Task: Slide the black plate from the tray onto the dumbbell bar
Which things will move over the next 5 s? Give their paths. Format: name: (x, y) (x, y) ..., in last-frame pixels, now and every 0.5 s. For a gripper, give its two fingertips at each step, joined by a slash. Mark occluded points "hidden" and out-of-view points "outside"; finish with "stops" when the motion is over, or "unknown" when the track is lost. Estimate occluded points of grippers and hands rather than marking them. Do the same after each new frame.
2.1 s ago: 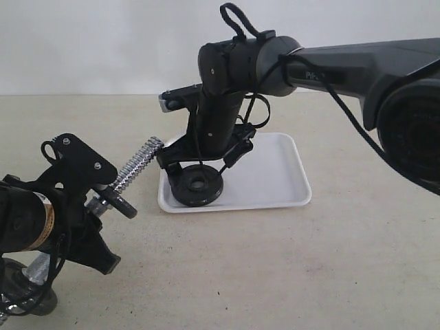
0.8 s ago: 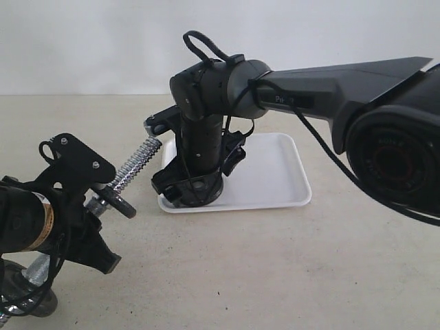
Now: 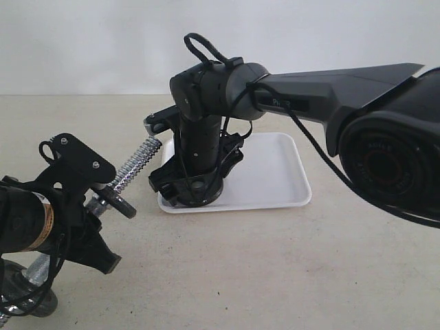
black weight plate: (197, 186) (197, 186) (197, 187) (202, 187) (231, 186) (228, 146) (219, 110) (196, 115) (188, 109) (200, 91) (202, 90)
chrome dumbbell bar with plates: (73, 234) (73, 234) (73, 234) (73, 234) (73, 234) (73, 235) (74, 235) (81, 229) (87, 224) (90, 222) (91, 222)
robot's left gripper: (81, 217)/(96, 228) (82, 217)/(96, 228) (82, 217)/(96, 228) (82, 217)/(97, 228) (82, 217)/(97, 228) (82, 217)/(97, 228) (83, 217)/(97, 228) (97, 209)/(110, 221) (108, 198)/(121, 210) stops
robot's right gripper: (175, 208)/(222, 180) (175, 208)/(222, 181) (178, 206)/(220, 184) (188, 207)/(228, 183) (212, 201)/(252, 171) (213, 165)/(256, 135) (196, 123)/(248, 96) (167, 130)/(221, 108) (150, 127)/(207, 107) (158, 101)/(215, 99) (174, 70)/(222, 88)

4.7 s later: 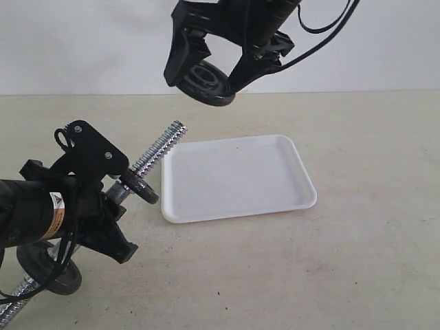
black weight plate: (205, 83) (200, 94) (194, 118) (189, 120) (189, 115) (190, 117) (194, 119) (203, 116) (205, 118) (196, 124) (188, 121)
chrome dumbbell bar with plates: (91, 221) (91, 222) (92, 221) (98, 219) (98, 218) (100, 220) (102, 223) (104, 226) (104, 224) (102, 220) (99, 218)
robot's left gripper: (109, 198)/(122, 209) (110, 198)/(123, 210) (110, 198)/(124, 209) (116, 195)/(130, 206) (120, 193)/(133, 203) (121, 192)/(134, 203) (123, 200)/(136, 211) (126, 204)/(138, 215) (125, 203)/(137, 214) (124, 194)/(137, 206) (123, 193)/(136, 204)
robot's right gripper: (175, 78)/(227, 87) (173, 82)/(219, 101) (168, 104)/(212, 124) (162, 104)/(205, 128) (161, 102)/(203, 126) (162, 102)/(203, 123) (166, 107)/(206, 126) (178, 101)/(217, 120) (185, 104)/(225, 123) (170, 111)/(211, 131) (165, 110)/(207, 131)

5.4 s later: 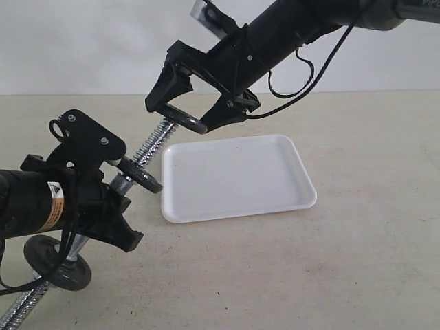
black weight plate: (181, 118) (165, 115) (157, 127) (163, 119) (169, 112) (162, 127) (155, 142) (146, 149) (134, 151) (122, 152) (96, 156)
chrome dumbbell bar with plates: (96, 216) (102, 201) (111, 190) (112, 192) (112, 197) (111, 199) (109, 201) (103, 205) (95, 209) (86, 214) (70, 213)
robot's left gripper: (116, 189)/(130, 200) (120, 169)/(135, 178) (126, 161)/(141, 171) (126, 161)/(141, 171) (126, 166)/(141, 176) (127, 167)/(141, 177) (126, 172)/(140, 182) (124, 171)/(139, 181) (116, 168)/(131, 178) (95, 176)/(112, 182) (75, 193)/(92, 196)
robot's right gripper: (150, 108)/(194, 129) (129, 102)/(173, 129) (125, 109)/(169, 132) (131, 109)/(172, 127) (143, 101)/(180, 120) (131, 94)/(175, 117) (130, 88)/(174, 113) (172, 61)/(213, 86) (195, 81)/(196, 81) (231, 153)/(231, 153) (219, 209)/(219, 209)

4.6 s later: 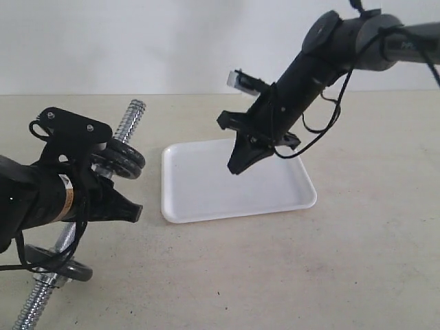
black weight plate: (120, 153) (90, 157) (89, 158) (98, 157) (120, 146) (123, 146) (126, 146) (123, 146) (124, 146) (130, 145) (130, 145)
chrome dumbbell bar with plates: (85, 214) (66, 212) (70, 209) (82, 204) (108, 188) (114, 187) (121, 187) (117, 187) (118, 187) (125, 187) (125, 187)
robot's left gripper: (94, 183)/(111, 189) (69, 192)/(87, 194) (66, 195)/(83, 194) (82, 193)/(99, 192) (109, 184)/(124, 182) (110, 183)/(126, 181) (103, 192)/(150, 186) (105, 195)/(154, 188) (114, 178)/(162, 167) (116, 176)/(164, 165) (117, 176)/(163, 165)
robot's right gripper: (231, 169)/(231, 169) (219, 209)/(219, 209) (219, 209)/(219, 209) (218, 208)/(218, 208) (218, 208)/(218, 208) (218, 208)/(218, 208) (218, 208)/(218, 208) (218, 208)/(218, 208) (218, 208)/(218, 208) (218, 208)/(218, 208) (209, 213)/(209, 213)

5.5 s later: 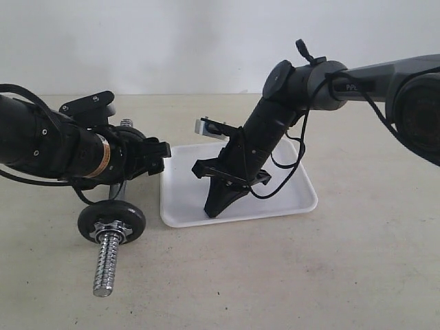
black weight plate: (124, 146) (124, 146) (121, 147) (109, 149) (98, 150) (88, 151) (78, 152) stops
chrome dumbbell bar with plates: (118, 188) (117, 188) (114, 188) (101, 189) (88, 191) (77, 192) (65, 194) stops
robot's left gripper: (117, 176)/(163, 165) (116, 175)/(163, 165) (108, 161)/(156, 153) (50, 26)/(108, 9) outside outside outside outside outside outside outside
robot's right gripper: (209, 214)/(209, 214) (209, 214)/(209, 214) (207, 207)/(207, 207) (196, 90)/(196, 90) outside outside outside outside outside outside outside

